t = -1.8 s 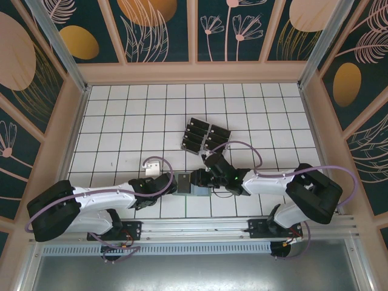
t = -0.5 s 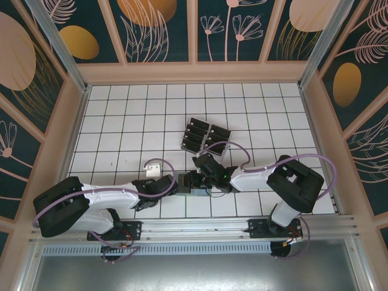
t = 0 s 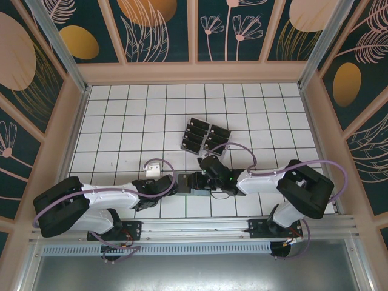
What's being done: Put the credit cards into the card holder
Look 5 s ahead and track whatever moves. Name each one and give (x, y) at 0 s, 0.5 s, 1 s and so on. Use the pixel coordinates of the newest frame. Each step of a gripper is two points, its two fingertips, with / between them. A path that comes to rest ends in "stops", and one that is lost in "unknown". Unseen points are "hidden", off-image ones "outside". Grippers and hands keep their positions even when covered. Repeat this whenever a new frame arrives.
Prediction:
robot's left gripper: (147, 182)/(168, 180) (147, 182)/(168, 180) (147, 182)/(168, 180) (147, 182)/(168, 180) (152, 176)/(173, 174) (156, 175)/(177, 174) (156, 175)/(178, 174) (157, 175)/(178, 174) (157, 175)/(179, 175) (158, 175)/(180, 174) (155, 177)/(176, 177)
robot's right gripper: (188, 182)/(192, 182) (189, 183)/(193, 184) (187, 183)/(191, 183) (185, 180)/(192, 181) (199, 173)/(207, 173) (202, 175)/(210, 174) (199, 174)/(206, 173) (198, 175)/(205, 174) (197, 175)/(206, 174) (192, 177)/(200, 178) (191, 178)/(199, 178)

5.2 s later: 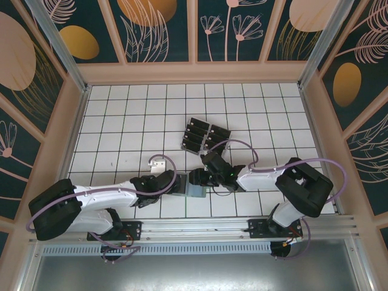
robot's left gripper: (154, 178)/(175, 178) (156, 178)/(177, 178) (156, 178)/(177, 179) (157, 178)/(178, 179) (159, 180)/(180, 182) (161, 180)/(182, 183) (158, 183)/(178, 185) (165, 184)/(184, 189) (167, 183)/(187, 188) (166, 181)/(186, 186) (162, 182)/(182, 186)
robot's right gripper: (191, 178)/(198, 179) (189, 174)/(196, 174) (192, 173)/(200, 173) (189, 177)/(197, 177) (186, 176)/(194, 177) (186, 177)/(193, 177) (184, 176)/(192, 177) (184, 175)/(191, 177) (183, 175)/(191, 176) (183, 175)/(190, 176) (185, 172)/(192, 173)

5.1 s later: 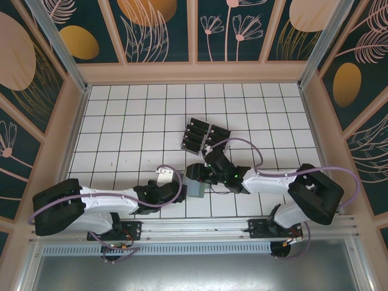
robot's left gripper: (161, 182)/(182, 186) (160, 183)/(181, 186) (156, 181)/(177, 182) (146, 180)/(167, 178) (147, 181)/(169, 179) (147, 171)/(168, 168) (150, 164)/(171, 162) (153, 164)/(173, 162) (152, 164)/(172, 161) (148, 161)/(167, 156) (149, 160)/(168, 156)
robot's right gripper: (187, 172)/(194, 173) (188, 178)/(195, 179) (178, 173)/(185, 175) (166, 169)/(174, 170) (195, 134)/(204, 134) (209, 140)/(217, 137) (211, 143)/(218, 140) (211, 146)/(215, 143) (207, 146)/(212, 142) (194, 146)/(198, 142) (191, 142)/(196, 137)

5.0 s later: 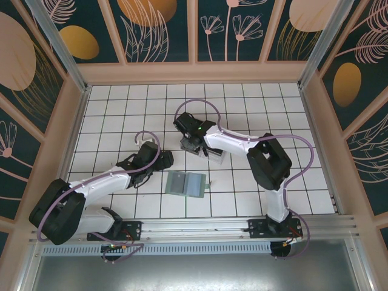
robot's left gripper: (149, 160)/(168, 156) (149, 160)/(168, 156) (149, 160)/(169, 156) (150, 161)/(169, 156) (149, 161)/(169, 156) (149, 161)/(169, 157) (147, 162)/(167, 159) (150, 174)/(171, 174) (150, 178)/(171, 179) (150, 180)/(171, 181) (148, 181)/(169, 181)
robot's right gripper: (191, 142)/(196, 137) (191, 144)/(195, 141) (191, 144)/(193, 142) (189, 143)/(189, 143) (188, 142)/(188, 142) (186, 135)/(186, 135) (184, 149)/(184, 149) (191, 180)/(191, 180) (196, 181)/(196, 181) stops

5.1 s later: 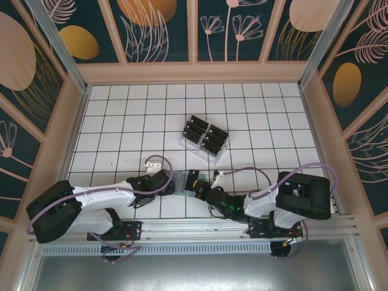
black credit card: (192, 181) (190, 181) (189, 181) (189, 182) (189, 183) (189, 184) (190, 184) (189, 184) (188, 184) (187, 184) (184, 184)
robot's right gripper: (196, 182)/(196, 182) (194, 182)/(194, 182) (194, 182)/(195, 182) (195, 184)/(195, 184) (194, 185)/(194, 185) (195, 186)/(195, 186) (196, 186)/(196, 186) (195, 186)/(195, 186) (193, 185)/(193, 185) (193, 186)/(193, 186) (186, 183)/(188, 185)

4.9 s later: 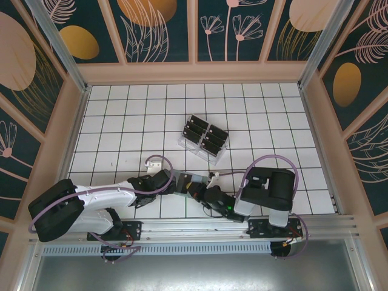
green card holder with clear sleeves: (186, 184) (187, 185) (191, 184) (195, 183) stops
black credit card: (178, 182) (178, 182) (182, 183) (187, 184) (187, 184) hidden hidden hidden hidden hidden hidden
robot's left gripper: (149, 180)/(170, 180) (149, 180)/(170, 180) (150, 179)/(171, 179) (151, 178)/(172, 178) (151, 180)/(172, 180) (151, 180)/(172, 180) (151, 179)/(172, 179) (151, 179)/(172, 178) (154, 173)/(176, 173) (153, 176)/(174, 176) (150, 180)/(171, 179)
robot's right gripper: (189, 185)/(189, 185) (186, 182)/(190, 186) (196, 176)/(201, 180) (198, 175)/(203, 177) (198, 178)/(201, 179) (196, 180)/(196, 180) (192, 181)/(192, 181) (188, 175)/(191, 176) (207, 142)/(213, 143) (192, 177)/(196, 176) (188, 180)/(191, 180)

